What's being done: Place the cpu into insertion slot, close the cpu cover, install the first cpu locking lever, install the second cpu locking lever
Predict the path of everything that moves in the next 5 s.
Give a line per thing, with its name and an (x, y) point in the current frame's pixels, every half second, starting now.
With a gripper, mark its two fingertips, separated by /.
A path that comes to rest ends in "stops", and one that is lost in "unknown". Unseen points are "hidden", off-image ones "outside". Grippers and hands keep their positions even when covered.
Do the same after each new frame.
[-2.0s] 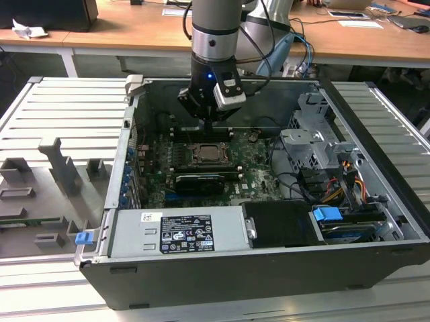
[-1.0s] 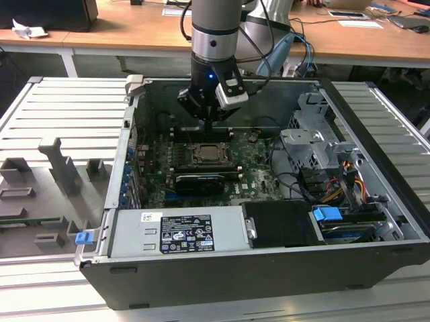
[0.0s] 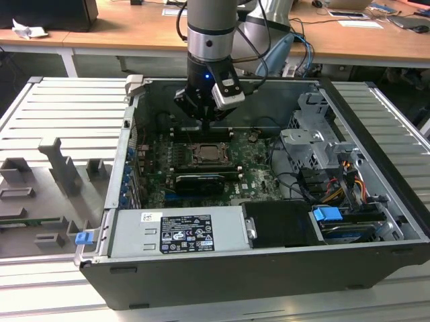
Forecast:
gripper: (205, 134)/(205, 134) (201, 135)/(201, 135) (200, 135)/(200, 135) (197, 135)/(196, 135) (191, 135)/(191, 135) (185, 135)/(185, 135) (180, 135)/(180, 135) (179, 134)/(179, 134) (179, 131)/(179, 131) (179, 130)/(179, 130) (182, 129)/(182, 129)

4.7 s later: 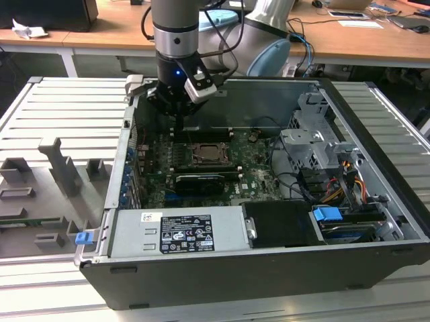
thin metal cpu locking lever: (189, 137) (192, 136) (199, 136) (206, 138) stops
gripper: (180, 129)/(180, 129) (185, 129)/(185, 129) (194, 130)/(194, 130) (202, 130)/(202, 130) (203, 129)/(202, 129) (205, 132)/(205, 132) (208, 134)/(208, 134) (208, 134)/(208, 134) (209, 134)/(208, 134) (211, 135)/(211, 135) (213, 135)/(213, 135)

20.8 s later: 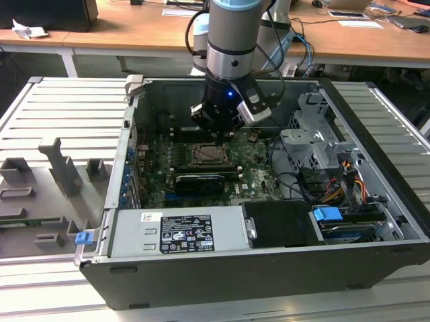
gripper: (219, 145)/(219, 145) (220, 149)/(219, 149) (219, 153)/(219, 153) (218, 156)/(218, 156) (215, 157)/(215, 157) (211, 159)/(210, 159) (208, 160)/(208, 160) (204, 160)/(203, 160) (199, 161)/(198, 161) (195, 164)/(195, 164) (195, 165)/(195, 165)

